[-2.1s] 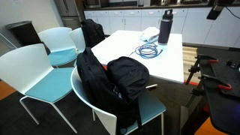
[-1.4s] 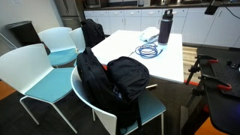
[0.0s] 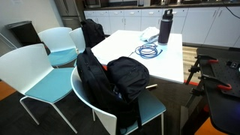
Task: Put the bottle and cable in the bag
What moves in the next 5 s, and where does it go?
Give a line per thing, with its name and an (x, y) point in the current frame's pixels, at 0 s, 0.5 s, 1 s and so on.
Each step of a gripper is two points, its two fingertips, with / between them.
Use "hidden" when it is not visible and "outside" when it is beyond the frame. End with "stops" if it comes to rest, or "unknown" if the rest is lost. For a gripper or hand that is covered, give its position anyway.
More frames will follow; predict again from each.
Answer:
gripper: outside outside outside outside outside/(174, 1) (164, 5)/(173, 6) (164, 8)/(173, 9) (165, 8)/(174, 9) (165, 8)/(174, 9) (164, 9)/(174, 10) (165, 12)/(170, 13)

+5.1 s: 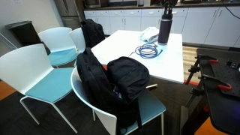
dark water bottle: (165, 28) (166, 26) (166, 23) (159, 16) (154, 15) (145, 17) (132, 21) (113, 28) (108, 37) (107, 42) (107, 46)
gripper: (166, 12)/(169, 13) (167, 12)/(169, 12) (168, 5)/(170, 5) outside outside outside outside (114, 4)/(117, 6) (110, 13)/(113, 14) (108, 19)/(111, 20) (109, 23)/(112, 24)

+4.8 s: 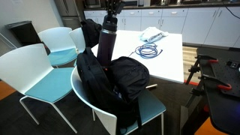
dark water bottle: (107, 44) (106, 49) (106, 54) (107, 58) (105, 62) (104, 67) (105, 71) hidden hidden hidden hidden
gripper: (109, 21)/(111, 23) (108, 26)/(110, 27) (107, 32)/(109, 33) (106, 36)/(109, 37) (101, 40)/(104, 40) (98, 45)/(101, 46) (97, 51)/(100, 52) (98, 60)/(101, 61) (94, 61)/(99, 64) (91, 36)/(103, 42) (102, 14)/(113, 18)

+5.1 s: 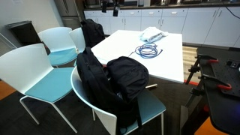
gripper: (104, 12)/(114, 16) (120, 12)/(127, 14) (129, 19)/(135, 21) (133, 30)/(136, 33) (135, 36)/(138, 40) (139, 39)/(143, 44) (139, 41)/(143, 46) (141, 42)/(145, 47) stops

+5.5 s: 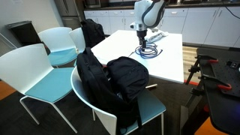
coiled blue cable: (148, 51) (145, 50) (143, 50) (143, 47) (141, 39) (135, 33) (125, 33) (118, 38) (119, 39) (113, 45) (111, 54)
gripper: (141, 45)/(143, 51) (139, 48)/(141, 52) (140, 48)/(141, 49) (141, 44)/(141, 45) (138, 36)/(139, 36) (130, 29)/(131, 30) (117, 27)/(118, 28) (108, 32)/(109, 33) (110, 34)/(111, 35) (104, 36)/(106, 38) (94, 51)/(96, 52)

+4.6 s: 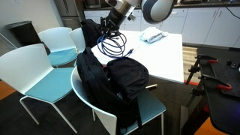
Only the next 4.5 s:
coiled blue cable: (112, 46) (111, 56) (109, 67) (110, 72) stops
gripper: (102, 38)/(103, 39) (92, 53)/(94, 55) (89, 64)/(91, 65) (87, 65)/(95, 71) (89, 58)/(103, 67) (99, 43)/(112, 54) (116, 43)/(127, 50) (125, 46)/(135, 51) (129, 44)/(137, 50) (139, 38)/(144, 44)

